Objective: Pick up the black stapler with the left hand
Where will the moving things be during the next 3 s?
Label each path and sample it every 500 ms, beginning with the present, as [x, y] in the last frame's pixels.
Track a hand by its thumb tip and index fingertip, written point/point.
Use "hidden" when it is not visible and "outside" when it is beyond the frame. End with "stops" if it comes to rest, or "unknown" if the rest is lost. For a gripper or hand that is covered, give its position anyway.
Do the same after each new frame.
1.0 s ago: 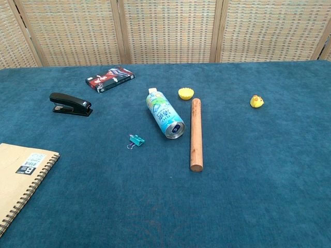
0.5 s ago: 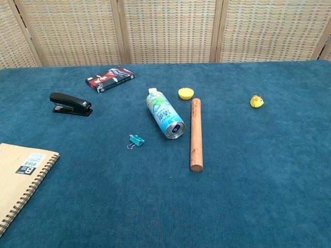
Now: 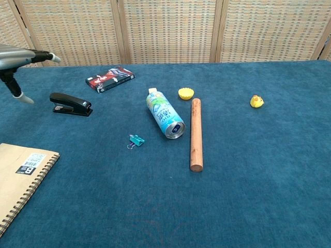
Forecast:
black stapler: [71, 104] [71, 104] [71, 105] [78, 95] [38, 112] [4, 141] [6, 168]
left robot hand: [33, 102]/[59, 61] [72, 115]/[88, 97] [79, 113]/[83, 101] [71, 96]/[78, 84] [47, 99]/[59, 88] outside [4, 171]/[33, 144]

